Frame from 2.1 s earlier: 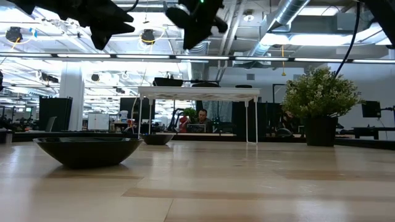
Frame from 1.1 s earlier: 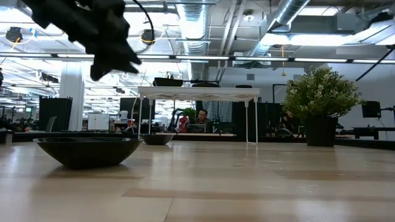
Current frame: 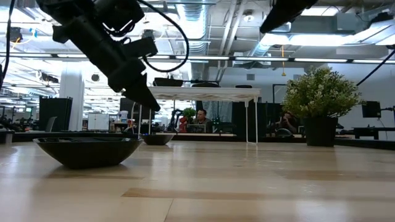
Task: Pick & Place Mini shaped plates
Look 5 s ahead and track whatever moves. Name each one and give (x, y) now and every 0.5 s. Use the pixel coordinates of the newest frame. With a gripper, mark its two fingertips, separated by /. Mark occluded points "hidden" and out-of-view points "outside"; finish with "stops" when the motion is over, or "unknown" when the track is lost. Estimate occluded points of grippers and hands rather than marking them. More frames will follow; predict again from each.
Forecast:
small black plate: (157, 139) (157, 139) (157, 139) (157, 139) (156, 139) (153, 140) (153, 138) (151, 114) (157, 106) (158, 136) (158, 142)
robot's left gripper: (157, 120)/(158, 121) (156, 125)/(157, 127) (149, 133)/(148, 138) (150, 148)/(148, 155) (151, 144)/(151, 151) (153, 150)/(153, 150) (152, 149)/(152, 149) (159, 112)/(159, 112) (159, 91)/(160, 91) (150, 106)/(150, 105) (135, 124)/(136, 123)
robot's right gripper: (262, 30)/(262, 30) (264, 29)/(264, 30) (264, 30)/(263, 30) (262, 32)/(262, 32) (262, 32)/(262, 32) (262, 32)/(262, 32) (260, 36)/(260, 36) (256, 59)/(256, 59) (229, 78)/(230, 78) (222, 106)/(222, 107) (221, 106)/(222, 106)

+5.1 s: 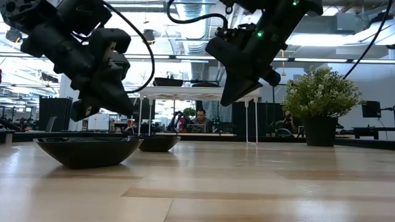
robot's left gripper: (131, 127)/(132, 125) (125, 134)/(132, 125) (122, 140)/(129, 132) (124, 139)/(131, 131) (120, 149)/(129, 141) (124, 162)/(134, 153) (133, 160)/(142, 151) (144, 152)/(151, 145) (162, 134)/(168, 127) (154, 133)/(159, 125) (126, 142)/(133, 135)

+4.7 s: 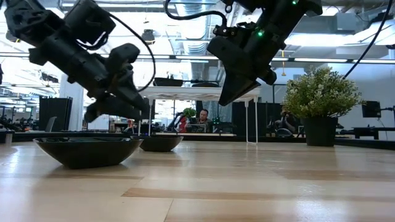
small black plate: (160, 144) (160, 144) (160, 144) (160, 144) (164, 144) (168, 144) (169, 144) (170, 144) (176, 144) (181, 143) (180, 124)
robot's left gripper: (142, 130)/(147, 123) (120, 148)/(127, 140) (119, 149)/(131, 133) (131, 159)/(144, 145) (142, 151)/(150, 143) (149, 146)/(149, 146) (145, 149)/(149, 144) (140, 153)/(151, 139) (151, 165)/(163, 152) (156, 162)/(162, 154) (161, 153)/(161, 153)

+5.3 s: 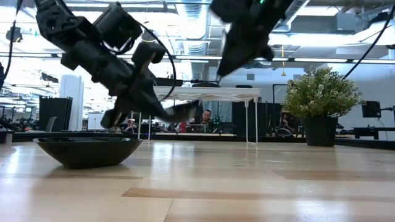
small black plate: (179, 112) (183, 67) (185, 54) (184, 52) (185, 52) (186, 51) (194, 43) (198, 54) (202, 71) (204, 84) (204, 84)
robot's left gripper: (164, 131)/(164, 131) (171, 83)/(171, 83) (174, 70)/(174, 70) (173, 68)/(173, 68) (174, 68)/(174, 68) (174, 66)/(176, 62) (146, 52)/(149, 46) (133, 60)/(136, 52) (133, 61)/(135, 53) (133, 61)/(135, 53) (128, 77)/(130, 69)
robot's right gripper: (218, 78)/(218, 78) outside (203, 10)/(209, 17) (190, 41)/(199, 47) (194, 44)/(194, 44) (194, 43)/(194, 43) (204, 38)/(204, 38) (215, 59)/(215, 59) (211, 81)/(211, 81) (207, 77)/(212, 81) (201, 23)/(205, 29)

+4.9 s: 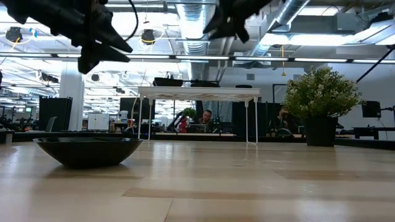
small black plate: (88, 152) (88, 152) (88, 152) (88, 152) (88, 152) (88, 132) (112, 84) (104, 78) (95, 90) (85, 102) (81, 106)
robot's left gripper: (129, 71)/(131, 63) (113, 119)/(117, 109) (86, 121)/(88, 105) (79, 155)/(81, 138) (66, 176)/(68, 160) (76, 172)/(76, 171) (111, 107)/(111, 107) (100, 112)/(100, 112) (78, 134)/(78, 134) stops
robot's right gripper: (203, 34)/(207, 40) outside/(198, 2) outside outside/(199, 12) (191, 3)/(199, 16) (190, 5)/(199, 18) (181, 37)/(191, 48) (164, 46)/(175, 58) (142, 81)/(155, 93) (119, 90)/(133, 103) (121, 92)/(133, 102)

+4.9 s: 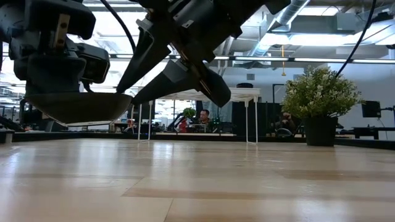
small black plate: (80, 108) (85, 101) (76, 103) (87, 102) (88, 91) (87, 91) (91, 91) (85, 97) (107, 104) (130, 64) (192, 47)
robot's left gripper: (76, 137)/(76, 136) (81, 128)/(81, 128) (80, 128)/(80, 128) (81, 128)/(81, 128) (86, 124)/(86, 124) (84, 125)/(84, 125) (85, 120)/(85, 119) (101, 118)/(104, 107) (98, 61)/(96, 39) outside outside
robot's right gripper: (120, 91)/(133, 102) (124, 95)/(133, 102) (128, 99)/(128, 99) (121, 91)/(130, 99) (111, 82)/(140, 109) (118, 88)/(136, 105) (127, 98)/(128, 99) (125, 96)/(125, 96) (139, 103)/(139, 103) (152, 67)/(152, 67) (199, 43)/(199, 43)

